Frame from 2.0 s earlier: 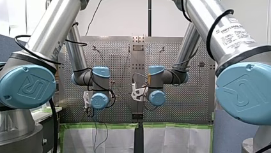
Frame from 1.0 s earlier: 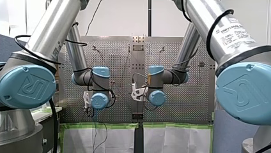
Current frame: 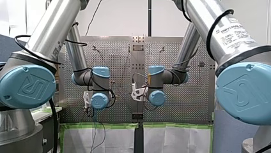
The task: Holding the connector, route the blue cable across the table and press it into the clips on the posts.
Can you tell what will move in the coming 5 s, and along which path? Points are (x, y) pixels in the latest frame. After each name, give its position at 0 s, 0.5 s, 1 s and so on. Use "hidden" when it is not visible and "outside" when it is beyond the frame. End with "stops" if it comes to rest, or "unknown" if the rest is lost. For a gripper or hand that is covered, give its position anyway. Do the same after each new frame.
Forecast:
blue cable with connector: (101, 113) (101, 113) (101, 113) (101, 113) (101, 113) (101, 114) (101, 115) (101, 115) (101, 115) (102, 112) (104, 108)
robot's left gripper: (110, 92) (110, 92) (110, 92) (110, 92) (110, 92) (111, 95) (111, 96) (111, 96) (111, 96) (109, 87) (106, 73)
robot's right gripper: (145, 91) (145, 91) (145, 91) (145, 91) (145, 91) (144, 92) (145, 100) (145, 100) (145, 99) (144, 85) (138, 67)

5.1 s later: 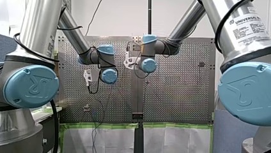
blue cable with connector: (104, 107) (102, 105) (100, 102) (97, 100) (94, 97) (90, 95) (88, 93) (87, 92) (86, 92) stops
robot's left gripper: (105, 71) (99, 61) (97, 54) (93, 50) (90, 47) (87, 49) (87, 47) (84, 47) (87, 52) (87, 55) (86, 57)
robot's right gripper: (136, 63) (132, 66) (126, 62) (120, 55) (119, 56) (117, 53) (116, 44) (116, 40) (116, 46) (117, 48) (119, 50)

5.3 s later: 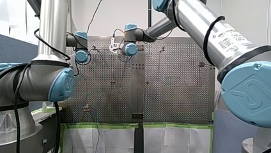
robot's left gripper: (84, 56) (86, 56) (89, 49) (93, 48) (97, 47) (100, 47) (103, 48) (100, 50) (100, 55) (99, 66) (101, 75)
robot's right gripper: (119, 51) (119, 52) (120, 53) (120, 53) (120, 53) (120, 53) (120, 53) (120, 53) (121, 57) (122, 64) (123, 74)

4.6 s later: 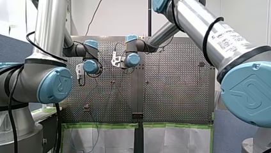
robot's left gripper: (99, 69) (101, 77) (103, 81) (105, 83) (106, 83) (105, 80) (104, 82) (104, 83) (106, 81) (108, 82) (115, 75)
robot's right gripper: (122, 66) (124, 76) (124, 78) (127, 83) (131, 82) (134, 81) (135, 81) stops

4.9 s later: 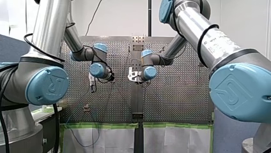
blue cable with connector: (94, 95) (94, 95) (94, 95) (94, 95) (94, 95) (94, 95) (95, 93) (97, 89) (99, 85) (101, 81) (103, 79)
robot's left gripper: (113, 76) (121, 77) (121, 79) (122, 80) (121, 80) (120, 82) (120, 77) (119, 69) (119, 57) (119, 47) (120, 50)
robot's right gripper: (137, 81) (137, 81) (137, 80) (136, 80) (136, 80) (135, 79) (134, 74) (137, 69) (140, 57) (142, 44) (144, 40)

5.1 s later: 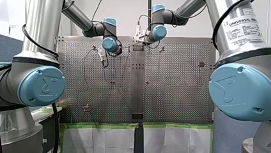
robot's left gripper: (120, 50) (121, 51) (121, 54) (120, 57) (122, 57) (124, 51) (130, 41) (136, 42) (138, 45) (139, 44) (141, 48)
robot's right gripper: (144, 42) (146, 43) (150, 44) (151, 44) (151, 44) (152, 44) (152, 42) stops

